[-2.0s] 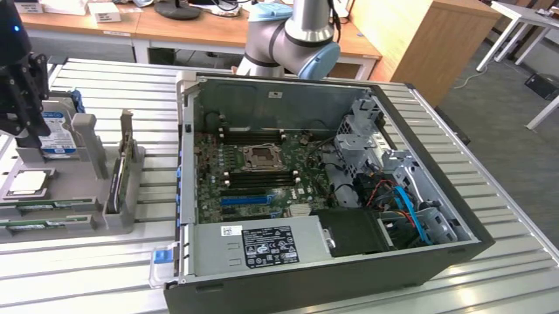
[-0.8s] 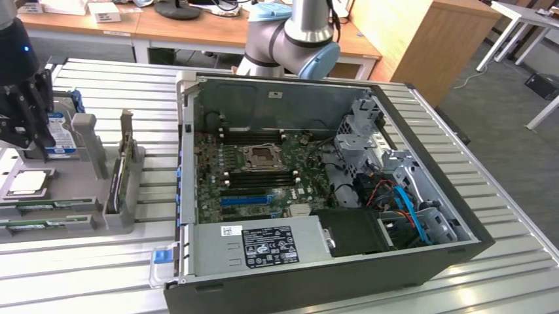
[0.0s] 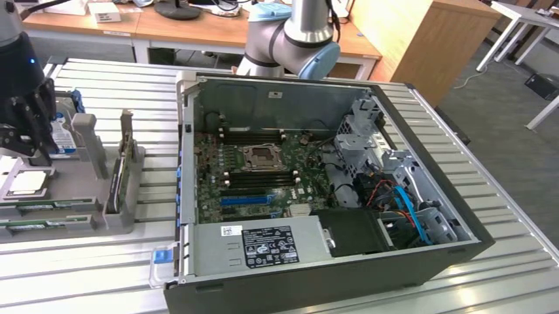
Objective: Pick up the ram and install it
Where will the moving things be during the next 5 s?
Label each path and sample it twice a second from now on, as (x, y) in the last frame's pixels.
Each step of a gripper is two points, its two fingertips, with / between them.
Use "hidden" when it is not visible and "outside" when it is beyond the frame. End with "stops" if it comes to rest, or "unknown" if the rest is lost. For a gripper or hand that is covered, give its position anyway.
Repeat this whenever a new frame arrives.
black robot gripper: (37, 166)/(42, 160) (35, 169)/(40, 163) (34, 171)/(39, 166) (32, 174)/(37, 169) (29, 179)/(34, 174) (29, 180)/(34, 175) (30, 182)/(35, 177) (31, 185)/(36, 180) (31, 189)/(36, 183) (32, 192)/(37, 186) (33, 195)/(38, 189)

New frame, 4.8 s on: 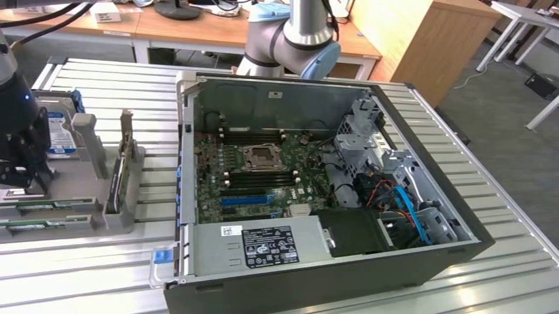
black robot gripper: (32, 194)/(38, 188) (33, 197)/(38, 191) (34, 200)/(39, 194) (35, 203)/(40, 197) (36, 206)/(41, 200) (37, 209)/(42, 202) (39, 211)/(43, 204) (40, 215)/(45, 208) (41, 216)/(46, 209) stops

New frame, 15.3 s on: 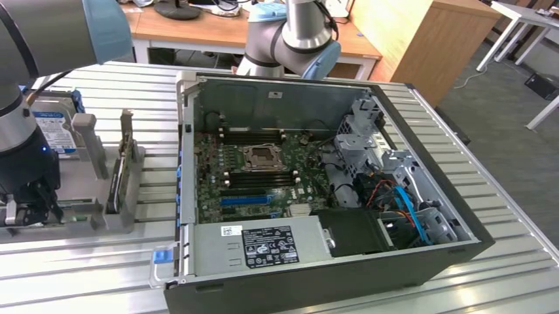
green RAM stick: (39, 222) (38, 220) (35, 218) (32, 214) (29, 210) (25, 205) (21, 200) (17, 192) (14, 186) (10, 179) (7, 172)
black robot gripper: (44, 222)/(45, 219) (42, 219)/(43, 216) (40, 217)/(41, 214) (38, 213)/(39, 211) (36, 209)/(37, 207) (32, 203)/(33, 201) (29, 198)/(30, 195) (25, 191)/(26, 188) (22, 184)/(23, 181) (18, 177)/(19, 174) (14, 171)/(15, 168)

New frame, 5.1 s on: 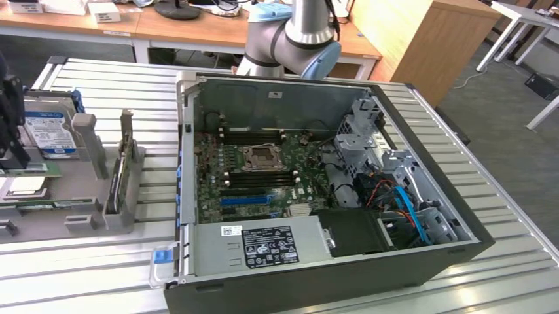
green RAM stick: (6, 171) (2, 162) (0, 154) (0, 147) (0, 140) (0, 136) (0, 132) (0, 128) (1, 125) (5, 124) (8, 124)
black robot gripper: (13, 169)/(14, 167) (8, 160)/(9, 158) (3, 152)/(4, 149) (1, 143)/(2, 141) (0, 137)/(1, 134) outside outside outside outside outside outside

